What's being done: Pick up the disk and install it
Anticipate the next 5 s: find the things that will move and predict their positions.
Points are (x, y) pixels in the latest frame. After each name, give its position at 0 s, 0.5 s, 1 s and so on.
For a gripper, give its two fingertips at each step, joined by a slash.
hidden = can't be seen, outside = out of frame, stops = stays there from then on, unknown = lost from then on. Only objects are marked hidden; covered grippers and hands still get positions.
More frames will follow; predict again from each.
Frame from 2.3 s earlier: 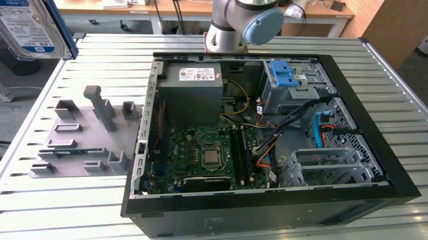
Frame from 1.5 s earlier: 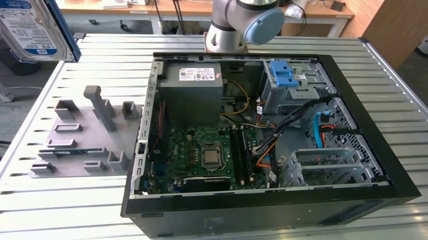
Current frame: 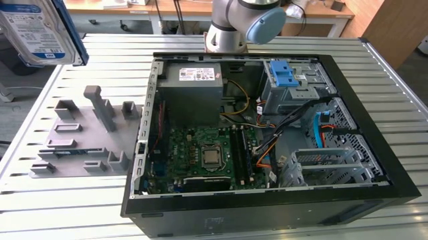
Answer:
hard disk in blue caddy: (34, 19) (38, 20) (41, 21) (44, 22) (48, 22) (52, 23) (55, 24) (58, 24) (62, 25) (65, 26) (69, 27)
gripper: (6, 3)/outside (10, 3)/(1, 12) (13, 4)/(5, 12) (17, 4)/(9, 13) (21, 5)/(13, 14) (25, 5)/(17, 14) (29, 6)/(21, 15) (32, 7)/(24, 15) (35, 7)/(27, 16) (38, 8)/(30, 17) (41, 10)/(33, 19)

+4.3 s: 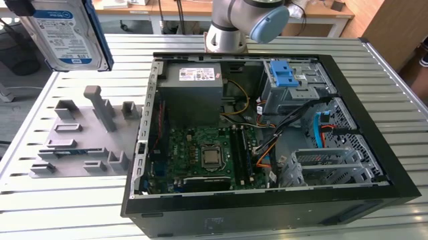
hard disk in blue caddy: (64, 25) (67, 27) (71, 28) (74, 29) (78, 30) (81, 31) (83, 32) (88, 33) (91, 34) (94, 35) (97, 35)
gripper: (37, 8)/(29, 17) (40, 9)/(32, 18) (43, 10)/(35, 19) (46, 11)/(38, 21) (49, 13)/(42, 22) (52, 13)/(45, 23) (55, 14)/(48, 24) (59, 15)/(52, 25) (63, 16)/(56, 25) (66, 17)/(59, 27) (69, 18)/(62, 27)

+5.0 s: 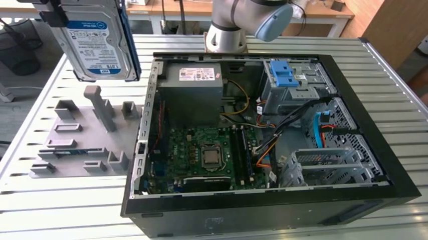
hard disk in blue caddy: (97, 35) (100, 36) (103, 37) (107, 37) (110, 38) (113, 38) (118, 39) (122, 40) (126, 41) (131, 42) (136, 42)
gripper: (69, 18)/(62, 27) (71, 18)/(65, 28) (75, 19)/(69, 29) (78, 20)/(73, 29) (83, 20)/(77, 30) (88, 21)/(83, 31) (93, 22)/(88, 32) (97, 23)/(93, 33) (103, 24)/(98, 34) (107, 24)/(103, 35) (112, 25)/(108, 35)

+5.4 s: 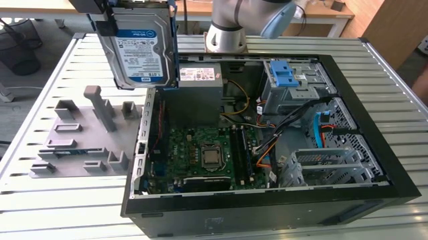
hard disk in blue caddy: (139, 43) (144, 44) (148, 44) (153, 45) (158, 46) (164, 47) (168, 47) (172, 48) (176, 49) (181, 49) (185, 49)
gripper: (116, 26)/(112, 36) (121, 27)/(117, 37) (126, 27)/(122, 38) (131, 28)/(127, 38) (136, 29)/(133, 39) (140, 29)/(138, 40) (145, 30)/(143, 41) (150, 31)/(148, 41) (154, 31)/(152, 42) (158, 32)/(156, 42) (163, 32)/(161, 42)

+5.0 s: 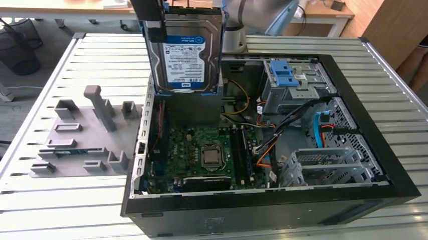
hard disk in blue caddy: (185, 49) (191, 50) (196, 52) (201, 53) (208, 54) (217, 55) (223, 57) (230, 60) (238, 62) (246, 65) (253, 67)
gripper: (163, 32)/(161, 42) (169, 32)/(168, 43) (173, 33)/(172, 44) (178, 34)/(178, 45) (185, 36)/(184, 47) (193, 37)/(193, 48) (200, 39)/(201, 50) (203, 42)/(204, 54) (206, 47)/(207, 59) (217, 49)/(219, 61) (230, 50)/(233, 62)

